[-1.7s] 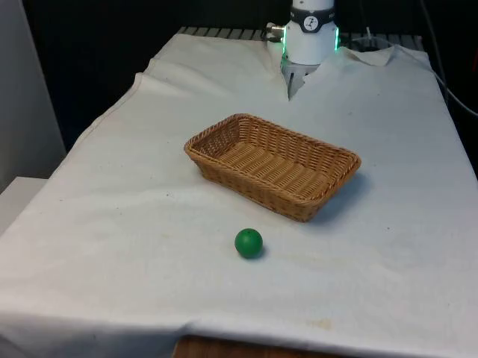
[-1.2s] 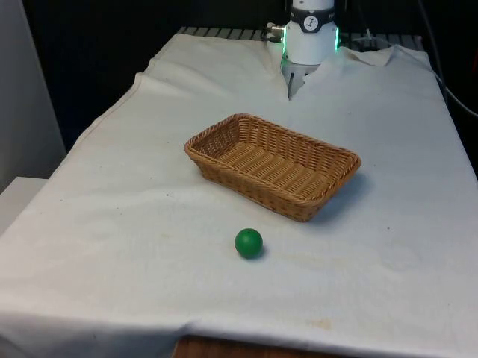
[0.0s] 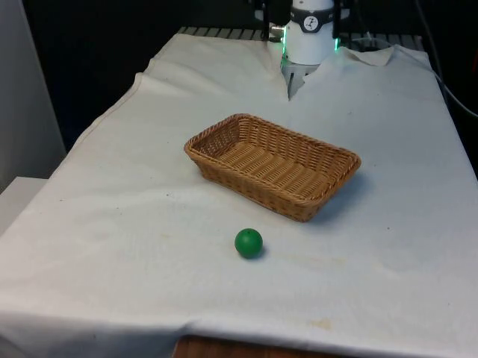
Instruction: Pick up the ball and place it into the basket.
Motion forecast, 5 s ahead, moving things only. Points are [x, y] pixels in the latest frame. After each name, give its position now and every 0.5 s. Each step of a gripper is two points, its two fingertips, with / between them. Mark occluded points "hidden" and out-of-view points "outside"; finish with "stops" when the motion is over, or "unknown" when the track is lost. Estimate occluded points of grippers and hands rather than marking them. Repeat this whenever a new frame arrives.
green ball: [249, 243] [249, 243] [249, 243] [249, 243] [249, 243] [249, 243] [249, 243] [249, 243] [249, 243] [249, 224] [249, 200]
black robot gripper: [266, 39]/[335, 37] [247, 72]/[316, 73] [229, 106]/[296, 108] [214, 142]/[280, 146] [219, 176]/[283, 181] [227, 204]/[289, 208] [229, 228]/[288, 232] [221, 241]/[280, 246] [229, 250]/[266, 253] [232, 232]/[263, 235] [232, 208]/[264, 210]

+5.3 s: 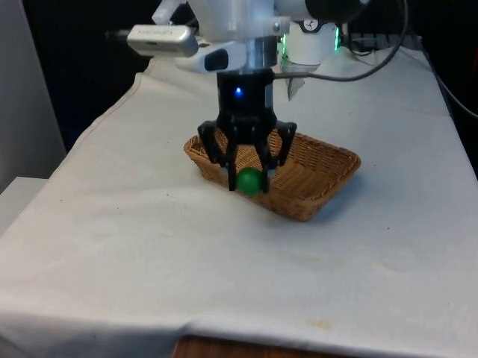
green ball: [250, 181] [252, 149] [256, 126] [267, 124] [280, 133] [290, 147] [297, 161] [302, 160] stops
black robot gripper: [232, 189]/[265, 192] [235, 158]/[267, 159] [240, 136]/[272, 136] [251, 134]/[283, 134] [264, 142]/[294, 143] [276, 154]/[303, 157] [264, 150]/[315, 155] [268, 137]/[320, 140] [273, 118]/[326, 118] [278, 98]/[333, 95] [276, 92]/[330, 90]

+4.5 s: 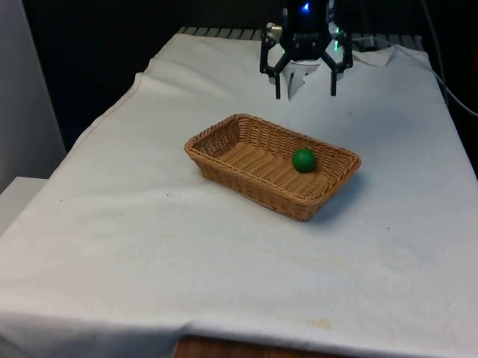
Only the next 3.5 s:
black robot gripper: [278, 98]/[333, 95] [276, 92]/[330, 90] [275, 87]/[327, 85] [273, 81]/[324, 81] [271, 76]/[324, 76] [270, 74]/[323, 75] stops

